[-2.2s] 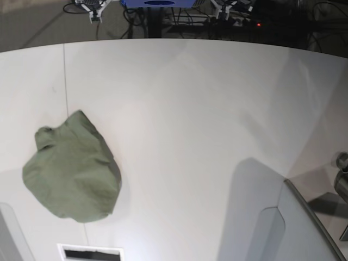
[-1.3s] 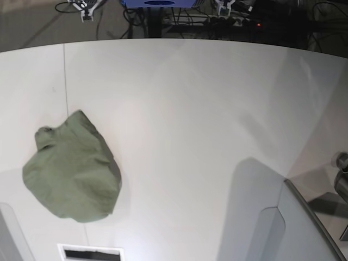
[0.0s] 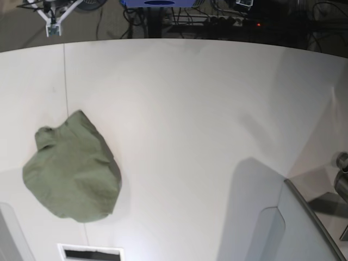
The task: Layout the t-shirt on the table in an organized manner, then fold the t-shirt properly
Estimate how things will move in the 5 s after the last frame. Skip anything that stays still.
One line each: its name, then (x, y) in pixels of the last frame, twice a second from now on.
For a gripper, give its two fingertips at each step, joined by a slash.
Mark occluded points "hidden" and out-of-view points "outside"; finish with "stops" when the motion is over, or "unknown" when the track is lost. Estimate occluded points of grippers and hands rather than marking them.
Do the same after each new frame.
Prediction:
green t-shirt: (73, 171) (73, 171) (73, 171) (73, 171) (73, 172) (71, 175) (60, 170) stops
robot's left gripper: (233, 7)/(233, 7) (235, 59)/(235, 59) (234, 65)/(232, 65) (236, 68)/(234, 68) (235, 68)/(234, 68) (236, 68)/(234, 68) (237, 68)/(235, 68) (237, 69)/(236, 68) (250, 66)/(249, 66) (249, 61)/(248, 61) (249, 60)/(247, 60)
robot's right gripper: (70, 13)/(69, 13) (87, 95)/(67, 100) (71, 127)/(54, 120) (74, 137)/(62, 129) (66, 137)/(66, 137) (36, 157)/(35, 157) outside (35, 156)/(17, 146) (41, 138)/(30, 126) (54, 140)/(43, 130) (42, 144)/(42, 144)

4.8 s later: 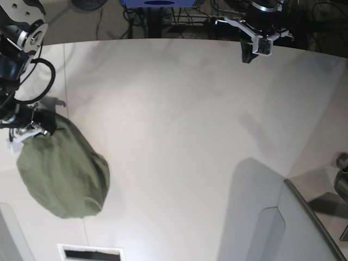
green t-shirt: (62, 168) (62, 168) (62, 168) (61, 169) (68, 179) (125, 153) (171, 124) (175, 121) stops
robot's left gripper: (249, 61)/(248, 61) (248, 61)/(247, 61) (247, 62)/(246, 61) (248, 61)/(247, 61) (249, 62)/(247, 61) (249, 61)/(247, 61) (249, 61)/(247, 61) (230, 72)/(230, 72) (269, 62)/(269, 62) (299, 53)/(299, 53) (295, 48)/(295, 48)
robot's right gripper: (53, 135)/(53, 135) (49, 137)/(35, 130) (42, 129)/(29, 116) (50, 125)/(49, 124) (29, 192)/(28, 192) (189, 136)/(188, 138) (231, 72)/(219, 100) (116, 142)/(115, 142) (154, 87)/(134, 97) (169, 88)/(150, 94) (167, 95)/(159, 97)

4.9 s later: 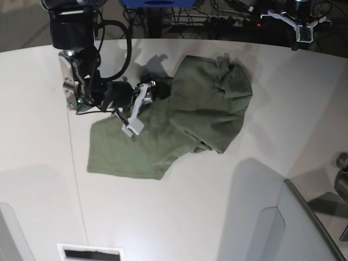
green t-shirt: (175, 121) (174, 121) (179, 113) (195, 117) (204, 109) (204, 109) (202, 114) (197, 125) (191, 139) (179, 162) (171, 176)
robot's left gripper: (296, 48)/(296, 48) (295, 48)/(295, 48) (296, 57)/(296, 57) (295, 65)/(295, 65) (288, 65)/(288, 65) (288, 65)/(288, 65) (288, 62)/(288, 62) (287, 58)/(286, 58) (287, 59)/(287, 59) (284, 57)/(284, 57) (283, 58)/(283, 58)
robot's right gripper: (170, 94)/(157, 98) (159, 94)/(158, 95) (188, 166)/(187, 166) (273, 130)/(272, 131) (253, 173)/(238, 182) (171, 147)/(151, 142) (167, 139)/(152, 133) (161, 153)/(160, 152) (158, 239)/(156, 238) outside (151, 205)/(137, 207)

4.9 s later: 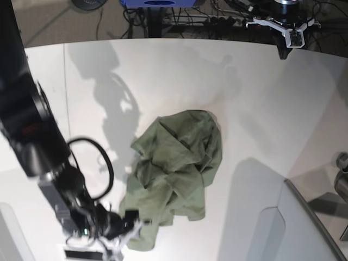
green t-shirt: (171, 176) (171, 176) (171, 176) (171, 176) (171, 176) (173, 172) (177, 166) (180, 160) (182, 157) stops
robot's left gripper: (285, 57)/(284, 57) (285, 60)/(285, 60) (287, 59)/(286, 59) (287, 60)/(286, 60) (286, 59)/(286, 59) (295, 71)/(295, 71) (303, 73)/(303, 73) (303, 78)/(303, 78) (301, 66)/(301, 66) stops
robot's right gripper: (143, 230)/(128, 231) (194, 141)/(161, 153) (187, 137)/(163, 151) (176, 141)/(162, 150) (189, 146)/(188, 147) (234, 95)/(234, 95) (240, 82)/(239, 82) (244, 100)/(230, 115) (178, 170)/(162, 178) (168, 165)/(153, 172) (168, 167)/(164, 168)

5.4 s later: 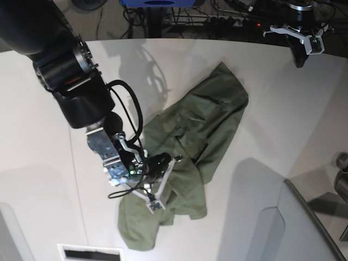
green t-shirt: (182, 157) (182, 157) (182, 157) (182, 157) (182, 157) (182, 157) (182, 157) (181, 157) (181, 157) (140, 138) (122, 132)
robot's right gripper: (165, 176)/(165, 176) (160, 146)/(147, 148) (149, 144)/(148, 144) (139, 153)/(129, 153) (152, 154)/(134, 152) (154, 158)/(136, 157) (163, 151)/(145, 151) (166, 148)/(148, 148) (161, 151)/(160, 151) (90, 143)/(89, 143) (87, 147)/(78, 142)

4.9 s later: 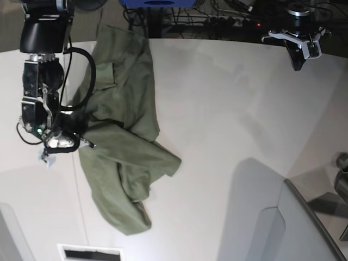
green t-shirt: (122, 132) (122, 132) (122, 132) (122, 132) (119, 133) (102, 138) (98, 138) stops
robot's left gripper: (299, 68)/(299, 68) (300, 66)/(300, 66) (299, 63)/(299, 63) (299, 65)/(299, 65) (307, 65)/(307, 65) (304, 64)/(304, 64) (304, 61)/(304, 61) stops
robot's right gripper: (83, 138)/(75, 134) (145, 165)/(131, 168) (144, 160)/(130, 168) (140, 158)/(140, 158) (111, 212)/(110, 212) (12, 176)/(11, 176) (36, 185)/(18, 175) (118, 155)/(97, 153) (125, 152)/(106, 148) (118, 156)/(118, 156) (173, 157)/(173, 157)

